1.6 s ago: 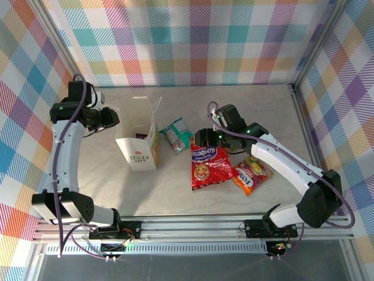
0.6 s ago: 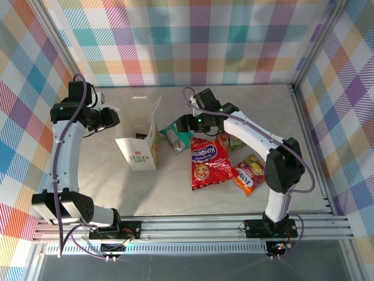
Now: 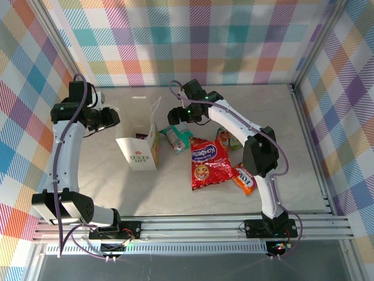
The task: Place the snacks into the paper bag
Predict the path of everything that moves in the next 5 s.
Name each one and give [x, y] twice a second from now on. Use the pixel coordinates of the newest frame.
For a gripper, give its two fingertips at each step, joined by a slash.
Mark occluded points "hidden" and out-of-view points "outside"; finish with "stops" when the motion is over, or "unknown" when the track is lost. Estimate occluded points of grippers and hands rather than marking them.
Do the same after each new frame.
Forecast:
teal snack packet: [177, 136] [177, 136] [177, 136] [177, 136] [177, 136] [176, 137] [176, 138] [178, 137] [181, 134] [185, 130] [189, 125]
robot's right gripper: [172, 121]/[187, 119] [181, 119]/[196, 119] [180, 122]/[195, 121] [181, 124]/[196, 123] [182, 128]/[198, 126] [178, 134]/[193, 130] [178, 136]/[191, 134] [183, 135]/[187, 134] [187, 133]/[188, 133] [188, 127]/[190, 127] [192, 121]/[193, 121]

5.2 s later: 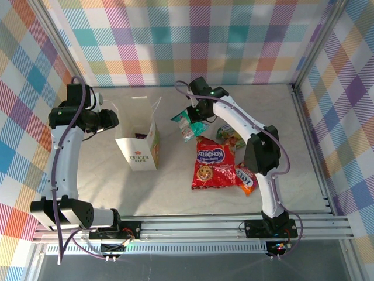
teal snack packet: [191, 124] [193, 116] [199, 114] [205, 111] [205, 106] [198, 91] [179, 89] [156, 89] [135, 90] [127, 93] [130, 95]
robot's left gripper: [107, 125]/[115, 122] [107, 125]/[115, 121] [110, 123]/[119, 120] [110, 124]/[119, 121] [112, 123]/[121, 121] [112, 123]/[121, 121] [111, 123]/[120, 120] [109, 120]/[118, 117] [105, 115]/[115, 112] [94, 118]/[103, 113] [99, 115]/[105, 111]
robot's right gripper: [193, 119]/[194, 118] [196, 108]/[198, 108] [203, 110]/[204, 110] [209, 107]/[210, 107] [209, 103]/[211, 103] [203, 89]/[204, 89] [186, 88]/[188, 88] [164, 86]/[165, 86] [139, 84]/[141, 84] [135, 90]/[136, 90] [133, 93]/[135, 92]

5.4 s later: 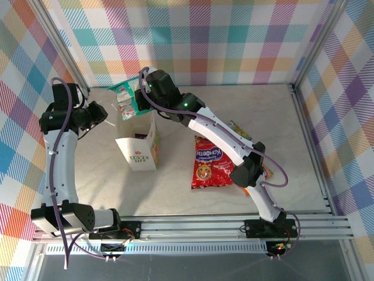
teal snack packet: [132, 96] [134, 98] [133, 95] [130, 100] [131, 104] [132, 108] [134, 112] [136, 119] [139, 127] stops
robot's right gripper: [137, 94]/[139, 94] [139, 96]/[140, 96] [138, 94]/[139, 93] [134, 97]/[135, 97] [132, 99]/[134, 99] [136, 102]/[137, 102] [137, 105]/[147, 102] [156, 91]/[168, 88] [193, 114]/[207, 111] [227, 126]/[243, 128] [232, 140]/[248, 144]

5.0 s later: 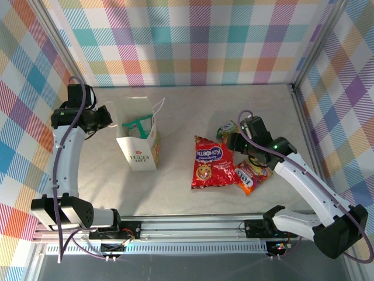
red cookie bag: [214, 162] [214, 162] [214, 162] [214, 162] [214, 162] [214, 162] [215, 161] [217, 161] [218, 159] [216, 154] [213, 142]
robot's left gripper: [105, 121]/[107, 120] [105, 121]/[106, 120] [105, 121]/[107, 120] [105, 122]/[107, 121] [104, 122]/[107, 121] [104, 122]/[107, 121] [104, 122]/[107, 121] [104, 122]/[107, 121] [104, 122]/[107, 121] [104, 122]/[107, 120] [104, 117]/[112, 113]
robot's right gripper: [232, 140]/[247, 144] [241, 147]/[256, 153] [235, 149]/[249, 156] [221, 154]/[238, 160] [215, 157]/[231, 160] [216, 157]/[230, 160] [220, 156]/[225, 157] [220, 155]/[222, 155] [220, 151]/[220, 151] [216, 145]/[216, 145] [216, 138]/[216, 138]

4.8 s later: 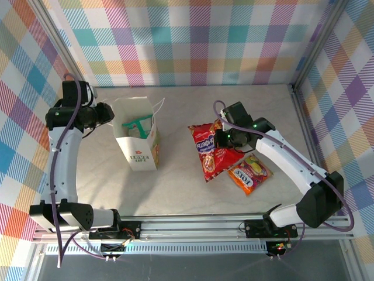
red cookie bag: [214, 149] [210, 132] [205, 117] [205, 111] [183, 101] [160, 97] [144, 93] [138, 91] [137, 95] [136, 100] [137, 106]
robot's left gripper: [104, 117]/[110, 114] [107, 121]/[116, 117] [111, 122]/[117, 120] [116, 121]/[116, 121] [118, 121]/[118, 121] [116, 124]/[116, 124] [114, 127]/[115, 126] stops
robot's right gripper: [216, 142]/[216, 142] [213, 124]/[213, 124] [208, 112]/[209, 112] [209, 106]/[209, 105] [188, 98]/[189, 98] [163, 96]/[164, 96] [148, 86]/[149, 86] [139, 86]/[140, 86] [139, 88]/[140, 88] [138, 96]/[138, 96] [137, 99]/[137, 99]

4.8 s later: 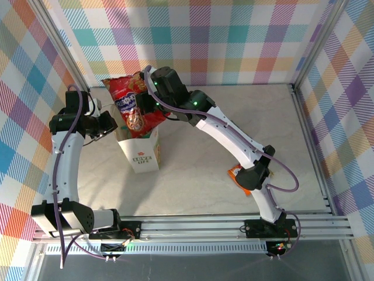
red cookie bag: [136, 104] [137, 108] [133, 106] [129, 103] [133, 108] [136, 110] [138, 112] [140, 114] [142, 116] [144, 119] [147, 121]
robot's left gripper: [113, 127]/[114, 126] [111, 127]/[113, 126] [113, 126]/[114, 126] [113, 126]/[114, 126] [112, 127]/[113, 125] [105, 125]/[108, 122] [106, 121]/[107, 120] stops
robot's right gripper: [137, 99]/[137, 99] [138, 104]/[139, 104] [135, 102]/[136, 102] [131, 98]/[131, 98] [134, 102]/[134, 102] [138, 107]/[138, 106] [137, 109]/[138, 109] [140, 111]/[140, 111] [141, 113]/[142, 113] [142, 117]/[143, 117] [148, 117]/[148, 117]

